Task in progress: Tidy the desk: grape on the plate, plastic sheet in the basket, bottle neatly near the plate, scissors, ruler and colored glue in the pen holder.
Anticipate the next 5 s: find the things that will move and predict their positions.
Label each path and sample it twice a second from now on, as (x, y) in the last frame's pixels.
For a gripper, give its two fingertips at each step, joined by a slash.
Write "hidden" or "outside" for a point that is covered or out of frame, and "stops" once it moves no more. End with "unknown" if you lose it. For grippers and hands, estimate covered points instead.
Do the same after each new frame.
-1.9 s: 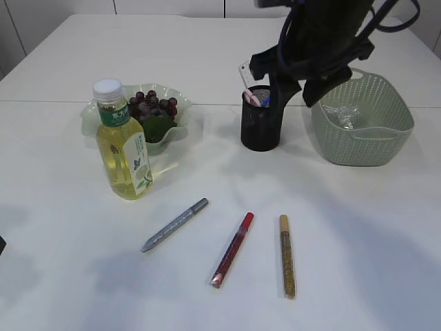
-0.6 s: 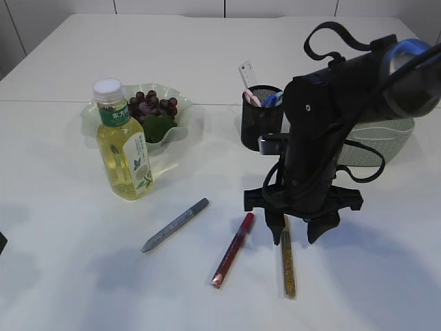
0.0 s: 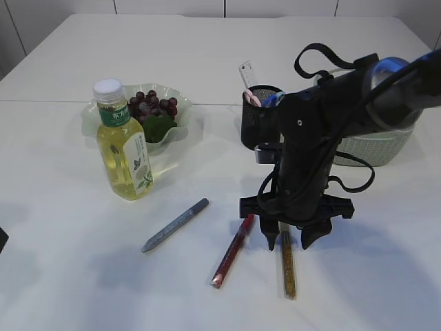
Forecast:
gold glitter glue pen: (287, 257) (287, 257) (287, 257) (287, 193) (274, 92) (271, 49) (270, 50) (267, 70) (260, 116) stops
robot's right gripper: (270, 246)/(300, 246) (269, 253)/(298, 253) (278, 253)/(287, 253) (280, 210)/(289, 210) (265, 78)/(272, 80) (263, 34)/(269, 34) (266, 41)/(272, 41) (261, 59)/(271, 58) (245, 46)/(262, 45) (280, 65)/(301, 66) (339, 107)/(366, 107)

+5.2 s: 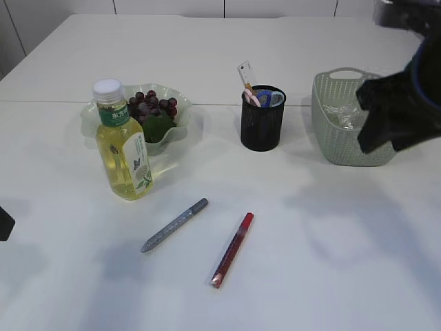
silver glitter glue pen: (175, 225) (175, 225) (175, 225) (175, 225) (175, 225) (175, 225) (175, 225) (184, 224) (215, 187) (251, 116) (282, 41)
robot's left gripper: outside/(6, 231) (34, 165)/(62, 173) (149, 171)/(172, 183) (185, 187)/(206, 198) (182, 208)/(201, 220) (185, 213)/(202, 225) (186, 219)/(201, 229) (193, 221)/(199, 225) (223, 186)/(230, 189) (286, 79)/(294, 82) (296, 20)/(304, 22)
robot's right gripper: (359, 144)/(387, 143) (403, 200)/(433, 196) (406, 203)/(437, 198) stops

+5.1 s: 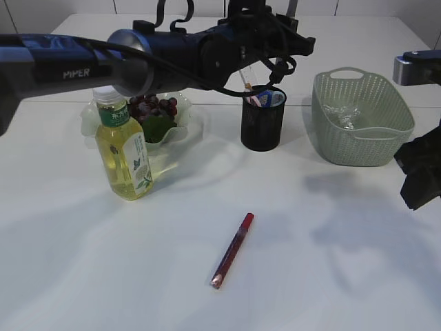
silver glitter glue pen: (287, 29) (283, 35) (276, 45) (267, 47) (265, 109) stops
robot's left gripper: (296, 22)/(304, 24) (292, 25)/(299, 26) (284, 34)/(291, 35) (274, 32)/(284, 34) (272, 38)/(286, 41) (294, 38)/(309, 43) (261, 47)/(278, 55) (146, 55)/(174, 68) (59, 33)/(89, 37) outside/(22, 76) outside
robot's right gripper: (407, 204)/(437, 197) (407, 204)/(436, 197) (406, 203)/(436, 196) (406, 203)/(436, 196) (406, 203)/(436, 196) (406, 203)/(436, 196) (407, 204)/(436, 197) (394, 204)/(425, 202) (352, 216)/(385, 214) (317, 215)/(350, 218) (254, 200)/(285, 206)

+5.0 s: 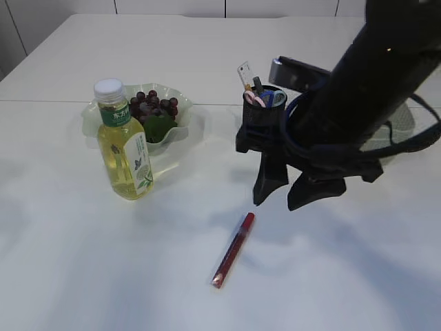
red glitter glue pen: (232, 250) (232, 250) (232, 250) (232, 250) (232, 250) (239, 252) (244, 251) (251, 240) (274, 167) (273, 100) (285, 42)
robot's right gripper: (254, 200)/(285, 206) (218, 226)/(246, 240) (223, 227)/(247, 243) (226, 228)/(249, 239) (231, 236)/(255, 246) (234, 240)/(258, 250) (241, 245)/(250, 247) (247, 232)/(255, 233) (265, 161)/(272, 164) (261, 94)/(267, 97) (280, 26)/(285, 27)

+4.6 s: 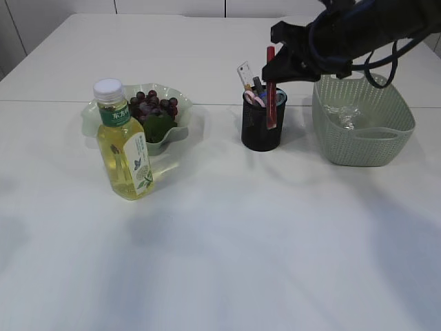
red glitter glue pen: (271, 88) (288, 31) (280, 40) (276, 69) (273, 108) (268, 112) stops
robot's right gripper: (264, 77)/(269, 79) (284, 17)/(289, 18) (278, 23)/(283, 23) (264, 45)/(268, 44) (254, 51)/(272, 49) (263, 44)/(283, 46) (343, 33)/(373, 32) (407, 1)/outside outside stops

